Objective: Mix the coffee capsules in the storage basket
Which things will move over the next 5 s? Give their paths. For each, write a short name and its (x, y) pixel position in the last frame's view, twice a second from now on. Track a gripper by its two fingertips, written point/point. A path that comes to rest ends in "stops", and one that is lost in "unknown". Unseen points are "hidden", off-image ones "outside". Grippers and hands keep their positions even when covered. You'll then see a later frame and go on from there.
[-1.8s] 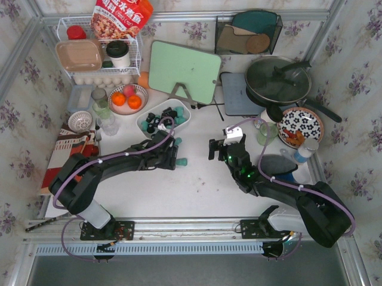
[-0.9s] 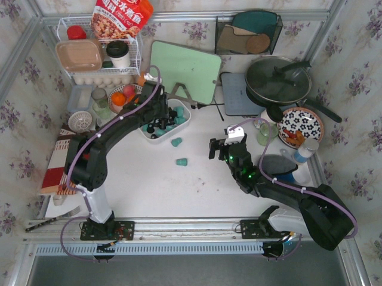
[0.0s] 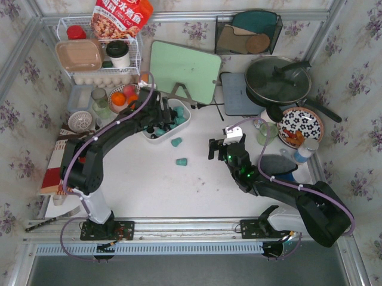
robot's left gripper: (154, 119)/(170, 117) (144, 119)/(161, 117) (130, 145)/(149, 143) (120, 157)/(139, 155) (113, 156)/(134, 153) (114, 156)/(135, 153) (115, 156)/(136, 153) (115, 156)/(136, 154) stops
robot's right gripper: (210, 144)/(230, 140) (210, 144)/(230, 140) (210, 144)/(230, 140) (212, 145)/(232, 141) (208, 139)/(228, 135) (178, 152)/(196, 147) (174, 159)/(189, 156) (176, 160)/(190, 158) (177, 159)/(188, 157) (171, 134)/(182, 131) (152, 127)/(161, 123)

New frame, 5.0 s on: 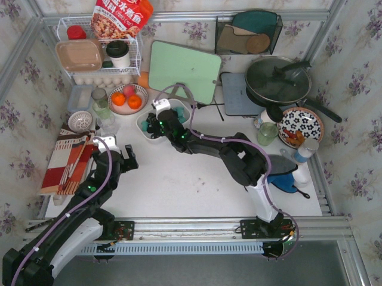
teal coffee capsule: hidden (177, 142) (177, 142) (177, 142) hidden hidden hidden hidden hidden hidden (170, 122)
robot's right gripper: (153, 124)/(162, 120) (151, 132)/(166, 125) (168, 139)/(184, 130) (172, 145)/(185, 135) (171, 144)/(182, 136) (173, 143)/(179, 138) (175, 140)/(182, 135) (177, 121)/(185, 117) (165, 110)/(173, 106) (161, 119)/(173, 114) (167, 115)/(181, 109)

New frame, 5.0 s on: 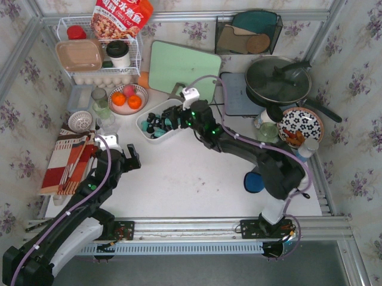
robot's left gripper: (117, 158)/(138, 154) (119, 159)/(139, 156) (120, 159)/(141, 156) (122, 160)/(142, 157) (122, 159)/(142, 157) (123, 159)/(143, 157) (125, 159)/(145, 157) (119, 158)/(139, 156) (111, 147)/(132, 146) (104, 147)/(125, 147) (122, 138)/(141, 144)
robot's right gripper: (169, 116)/(183, 110) (204, 130)/(226, 125) (240, 149)/(263, 148) (243, 143)/(266, 144) (249, 142)/(271, 144) (252, 146)/(273, 148) (255, 135)/(276, 138) (250, 131)/(271, 134) stops

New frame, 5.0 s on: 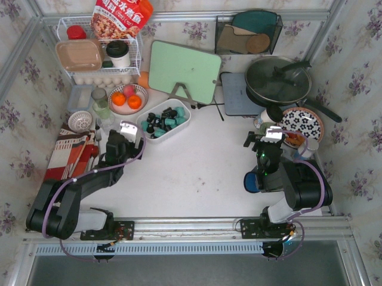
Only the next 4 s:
robot's left gripper: (121, 140)/(140, 146) (115, 142)/(134, 145) (106, 145)/(124, 143) (109, 141)/(128, 142) stops

